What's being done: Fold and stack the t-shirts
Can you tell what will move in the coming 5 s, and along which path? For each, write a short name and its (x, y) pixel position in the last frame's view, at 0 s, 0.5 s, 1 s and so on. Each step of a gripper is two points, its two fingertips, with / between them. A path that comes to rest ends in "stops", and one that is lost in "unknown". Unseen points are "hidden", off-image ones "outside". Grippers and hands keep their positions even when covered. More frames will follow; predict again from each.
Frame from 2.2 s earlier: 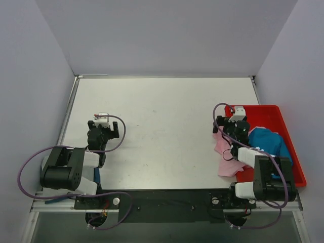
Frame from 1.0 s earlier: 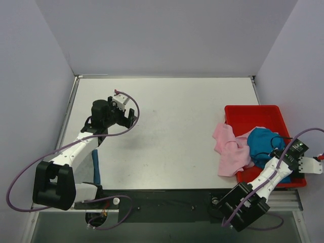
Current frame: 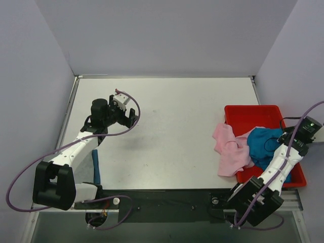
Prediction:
teal t-shirt: (269, 151) (263, 103) (193, 89) (154, 111) (157, 123) (157, 123) (156, 124) (181, 129) (193, 131) (193, 131) (182, 130)
robot's left gripper: (125, 107)/(138, 116) (124, 102)/(138, 111) (91, 84)/(110, 88) (85, 89)/(104, 93) (86, 100)/(105, 101) (77, 121)/(95, 116) (77, 124)/(95, 120) (89, 116)/(106, 118) (92, 117)/(109, 119) (93, 117)/(109, 119) (101, 116)/(116, 121)
robot's right gripper: (291, 133)/(291, 133) (287, 43)/(287, 43) (172, 30)/(172, 30) (190, 66)/(190, 66) (174, 100)/(188, 95) (134, 150)/(136, 140) (137, 151)/(137, 151) (204, 130)/(208, 125) (157, 134)/(168, 124) (164, 140)/(165, 139) (159, 140)/(159, 140)

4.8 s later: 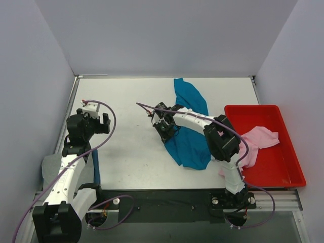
teal t-shirt: (193, 131) (169, 130) (171, 156) (171, 158) (172, 158) (167, 135) (159, 97) (172, 102) (162, 109) (155, 78) (153, 79)
robot's left gripper: (94, 117)/(110, 120) (119, 113)/(130, 123) (144, 127)/(148, 139) (168, 150)/(168, 168) (164, 169)/(163, 172) (151, 131)/(151, 131) (119, 68)/(119, 68) (112, 68)/(112, 68) (113, 66)/(113, 66) (112, 38)/(112, 38) (109, 56)/(109, 57)
robot's right gripper: (164, 142)/(164, 142) (193, 98)/(193, 98) (200, 116)/(200, 116) (200, 116)/(200, 116) (201, 119)/(201, 119) (206, 96)/(206, 96) (215, 61)/(215, 61) (235, 72)/(235, 72) (211, 61)/(211, 61) (204, 32)/(204, 32) (193, 82)/(193, 82)

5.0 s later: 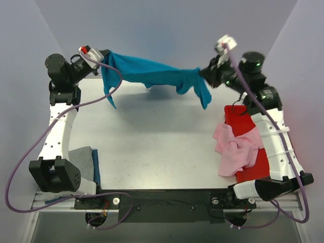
teal t-shirt: (154, 76) (141, 118) (141, 118) (141, 118) (143, 118) (150, 124) (158, 132) (159, 134) (159, 132) (159, 125) (158, 120)
robot's left gripper: (108, 50)/(108, 50) (122, 118)/(123, 125) (117, 156)/(117, 167) (113, 163)/(113, 168) (110, 160)/(110, 160) (106, 161)/(106, 161) (105, 165)/(105, 165) (105, 164)/(105, 164) (105, 163)/(105, 163) (104, 144)/(104, 144) (100, 134)/(100, 134)
robot's right gripper: (199, 72)/(199, 72) (177, 136)/(177, 136) (171, 150)/(177, 145) (188, 146)/(195, 145) (185, 146)/(185, 146) (204, 161)/(204, 161) (205, 172)/(211, 173) (200, 184)/(210, 186) (198, 187)/(198, 187) (198, 137)/(198, 137) (196, 117)/(196, 117)

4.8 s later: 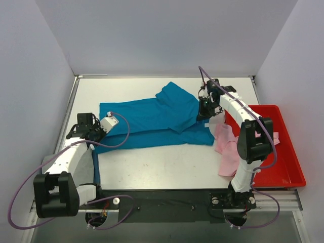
teal t-shirt: (158, 120) (158, 119) (157, 118) (157, 118) (158, 119) (159, 126) (159, 134) (158, 135) stops
robot's left gripper: (100, 137)/(100, 137) (101, 129)/(101, 129) (97, 122)/(104, 130) (106, 130)/(109, 140) (110, 145)/(110, 145) (105, 146)/(105, 146) (106, 149)/(107, 162) (104, 108)/(110, 114) (98, 104)/(107, 110) (100, 108)/(106, 115) (103, 112)/(106, 117)
robot's right gripper: (197, 120)/(197, 120) (199, 114)/(199, 114) (197, 112)/(201, 112) (205, 131)/(213, 133) (207, 141)/(207, 141) (212, 149)/(212, 149) (210, 159)/(215, 160) (190, 95)/(198, 94) (180, 98)/(188, 98) (181, 104)/(181, 104) (185, 109)/(185, 109)

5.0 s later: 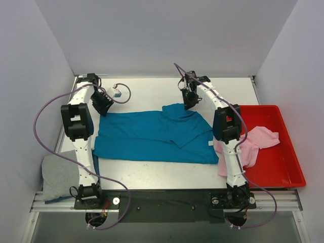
teal t-shirt: (158, 136) (156, 137) (156, 142) (156, 147) (156, 148) (156, 147) (156, 147) (156, 147) (157, 148) (157, 149) (157, 151)
robot's left gripper: (103, 113)/(106, 116) (103, 117)/(103, 117) (103, 110)/(103, 110) (104, 125)/(104, 125) (102, 130)/(101, 132) (106, 126)/(106, 128) (120, 133)/(120, 133) (113, 141)/(113, 141) (140, 131)/(140, 131) (169, 140)/(169, 140) (167, 149)/(167, 149)
robot's right gripper: (185, 109)/(185, 109) (194, 111)/(194, 111) (200, 134)/(200, 134) (199, 152)/(199, 152) (201, 152)/(201, 152) (200, 151)/(200, 151) (200, 153)/(200, 153) (201, 153)/(201, 153) (199, 153)/(199, 153) (198, 159)/(198, 159) (196, 159)/(201, 159)

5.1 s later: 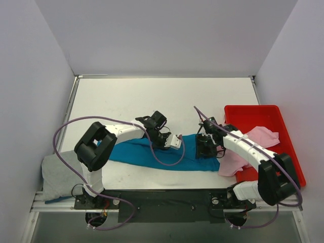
teal t-shirt: (157, 151) (158, 149) (159, 145) (158, 136) (158, 134) (159, 133) (163, 127) (164, 127) (166, 122) stops
robot's left gripper: (166, 150)/(166, 150) (150, 125)/(150, 129) (117, 126)/(118, 131) (109, 137)/(110, 140) (109, 126)/(109, 128) (110, 141)/(110, 142) (123, 157)/(122, 161) (120, 160)/(120, 167) (124, 157)/(123, 165) (129, 155)/(128, 163) (133, 157)/(131, 165)
robot's right gripper: (197, 158)/(203, 158) (206, 131)/(213, 132) (205, 132)/(205, 132) (200, 99)/(201, 99) (207, 108)/(211, 109) (205, 128)/(205, 128) (196, 97)/(196, 98) (200, 94)/(203, 97) (195, 81)/(196, 85) (192, 87)/(198, 91) (150, 125)/(150, 125)

